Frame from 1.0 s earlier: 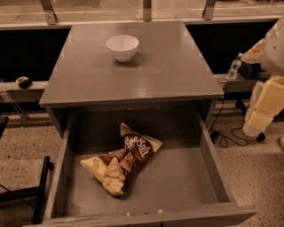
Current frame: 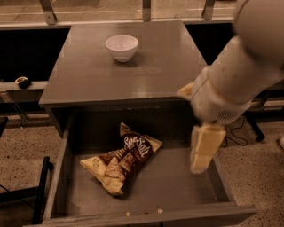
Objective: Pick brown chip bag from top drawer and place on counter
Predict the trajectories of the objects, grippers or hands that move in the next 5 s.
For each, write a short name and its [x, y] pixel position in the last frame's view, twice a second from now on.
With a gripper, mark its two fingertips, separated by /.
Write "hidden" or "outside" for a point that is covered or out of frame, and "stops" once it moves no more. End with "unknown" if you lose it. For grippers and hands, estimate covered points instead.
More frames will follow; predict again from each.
brown chip bag: [122, 160] [122, 160] [122, 160] [122, 160] [122, 160] [120, 162] [117, 160] [121, 142] [142, 114] [151, 82] [160, 63]
robot gripper: [177, 94]/[197, 171] [161, 107]/[186, 181] [139, 110]/[166, 178] [127, 125]/[151, 175] [126, 144]/[142, 170] [128, 151]/[136, 164] [128, 148]/[130, 157] [141, 127]/[142, 137] [170, 96]/[170, 110] [178, 65]/[177, 79] [173, 48]/[173, 58]

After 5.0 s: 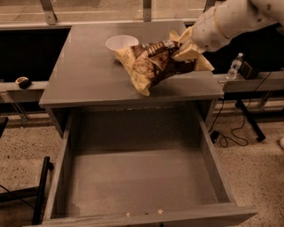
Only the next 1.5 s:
brown chip bag: [160, 63] [150, 67] [147, 69] [148, 68]
robot gripper: [173, 48]/[173, 58] [162, 55]/[161, 64] [159, 52]/[158, 70] [177, 36]/[184, 78]

